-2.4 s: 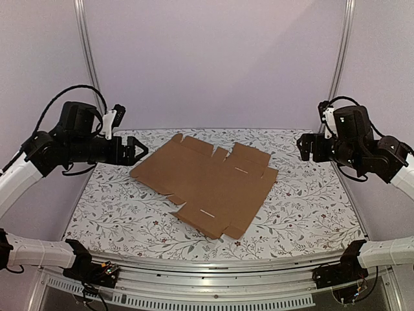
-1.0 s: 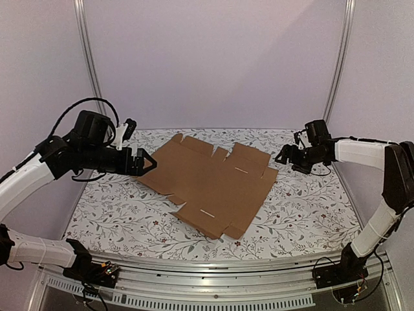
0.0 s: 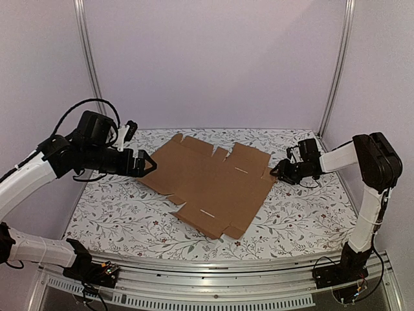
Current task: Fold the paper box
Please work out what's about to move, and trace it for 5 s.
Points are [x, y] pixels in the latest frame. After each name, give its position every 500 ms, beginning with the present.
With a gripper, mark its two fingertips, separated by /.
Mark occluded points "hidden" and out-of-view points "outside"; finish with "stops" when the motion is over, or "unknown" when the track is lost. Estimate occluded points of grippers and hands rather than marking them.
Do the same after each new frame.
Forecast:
brown cardboard box: [207, 183] [207, 183] [207, 182] [211, 177] [217, 178] [218, 181] [218, 178] [211, 183] [208, 185] [206, 186] [207, 189]
robot's left gripper: [134, 166]/[156, 167] [134, 164]/[156, 165] [132, 163]/[154, 163] [129, 143]/[150, 144] [144, 139]/[163, 143] [149, 120]/[167, 129] [166, 91]/[179, 118] [198, 90]/[206, 122] [220, 89]/[224, 111] [225, 94]/[226, 107] [226, 102]/[226, 107]
robot's right gripper: [271, 172]/[278, 177] [271, 172]/[274, 174] [272, 172]/[272, 172] [275, 149]/[275, 149] [278, 135]/[278, 135] [274, 120]/[274, 120] [268, 118]/[268, 118] [259, 124]/[259, 124] [256, 128]/[256, 128] stops

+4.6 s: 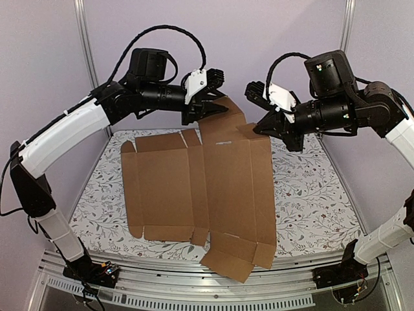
brown cardboard box: [206, 187] [207, 190] [206, 189] [201, 191] [200, 190] [201, 190] [201, 190] [202, 189] [201, 185] [211, 180] [230, 194]
robot's left gripper: [226, 99]/[227, 110] [226, 107]/[226, 107] [222, 109]/[222, 109] [203, 106]/[203, 106] [197, 105]/[197, 105] [191, 109]/[191, 109] [189, 108]/[190, 108] [188, 108]/[188, 108] [180, 104]/[185, 110] [146, 106]/[167, 124] [135, 139]/[156, 148]
robot's right gripper: [254, 130]/[254, 130] [255, 128]/[256, 127] [257, 132]/[264, 114] [271, 152]/[284, 132] [255, 157]/[268, 144] [265, 138]/[277, 130] [254, 149]/[263, 144] [254, 153]/[258, 151] [253, 146]/[253, 146] [253, 127]/[253, 127] [245, 136]/[245, 136]

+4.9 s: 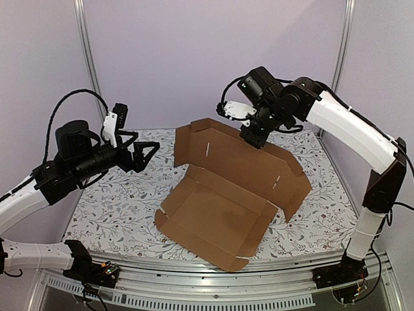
brown cardboard box: [230, 193] [232, 203] [232, 207] [230, 208] [229, 208] [228, 207] [227, 205] [226, 197] [224, 189] [223, 184] [222, 181]
robot's left gripper: [137, 135]/[158, 144] [129, 152]/[150, 155] [159, 146]/[163, 146] [177, 152]/[177, 152] [186, 161]/[186, 161] [197, 157]/[197, 157] [197, 155]/[198, 155] [180, 162]/[184, 162] [172, 164]/[178, 164] [169, 148]/[172, 148] [170, 145]/[170, 145]
robot's right gripper: [246, 135]/[246, 135] [237, 145]/[237, 145] [229, 160]/[229, 160] [229, 156]/[229, 156] [228, 155]/[228, 155] [227, 160]/[227, 160] [232, 156]/[232, 156] [241, 141]/[241, 141] [250, 132]/[250, 132] [260, 136]/[260, 136] [265, 135]/[265, 135]

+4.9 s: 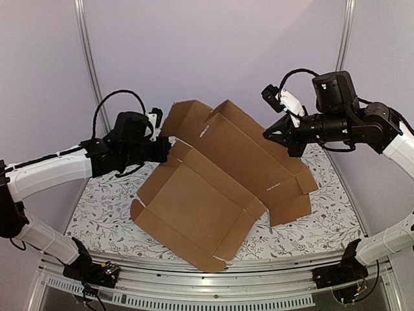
brown cardboard box: [223, 181] [222, 181] [221, 181] [226, 183] [226, 182] [227, 183] [227, 177] [226, 171] [226, 167] stops
robot's left gripper: [170, 146]/[170, 146] [176, 145]/[176, 145] [184, 151]/[184, 151] [193, 159]/[193, 159] [197, 161]/[197, 161] [169, 145]/[171, 145] [168, 151]/[171, 151] [176, 133]/[179, 133] [177, 120]/[179, 120] [176, 118]/[176, 118] [182, 125]/[182, 125]
robot's right gripper: [265, 135]/[265, 135] [266, 135]/[266, 135] [261, 132]/[261, 132] [261, 129]/[261, 129] [262, 127]/[262, 127] [263, 131]/[263, 131] [269, 121]/[269, 121] [273, 119]/[273, 119] [278, 117]/[278, 117] stops

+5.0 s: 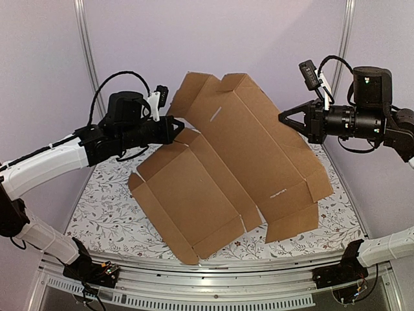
brown cardboard box: [228, 168] [227, 167] [227, 168] [227, 172] [228, 185] [234, 209] [235, 217] [235, 221] [237, 227] [239, 229] [240, 231]
robot's left gripper: [182, 125]/[182, 125] [184, 141]/[184, 141] [190, 145]/[190, 145] [194, 153]/[194, 153] [184, 147]/[184, 147] [153, 144]/[153, 144] [156, 162]/[156, 162] [171, 171]/[171, 171] [180, 187]/[180, 187] [185, 189]/[185, 189] [188, 185]/[188, 185]
robot's right gripper: [280, 117]/[280, 117] [277, 113]/[277, 113] [275, 113]/[275, 113] [271, 115]/[271, 115] [261, 133]/[261, 133] [257, 148]/[257, 148] [252, 157]/[252, 157] [249, 164]/[249, 164] [244, 169]/[244, 169] [240, 169]/[240, 169] [242, 162]/[242, 162]

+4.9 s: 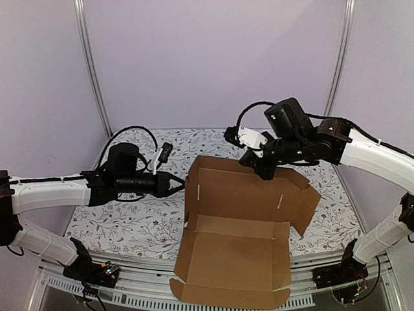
brown cardboard box: [241, 230] [238, 236] [235, 242] [234, 246] [231, 249] [226, 252] [223, 253] [223, 252] [223, 248] stops
robot's left gripper: [187, 185]/[187, 185] [189, 191]/[189, 191] [190, 194]/[190, 194] [189, 203]/[189, 203] [185, 208]/[185, 208] [178, 209]/[183, 212] [175, 208]/[183, 213] [174, 209]/[187, 217] [181, 203]/[196, 213] [183, 202]/[198, 212] [184, 203]/[200, 213]
robot's right gripper: [241, 162]/[241, 162] [242, 169]/[242, 169] [242, 173]/[242, 173] [239, 183]/[239, 183] [234, 192]/[234, 192] [230, 198]/[230, 198] stops

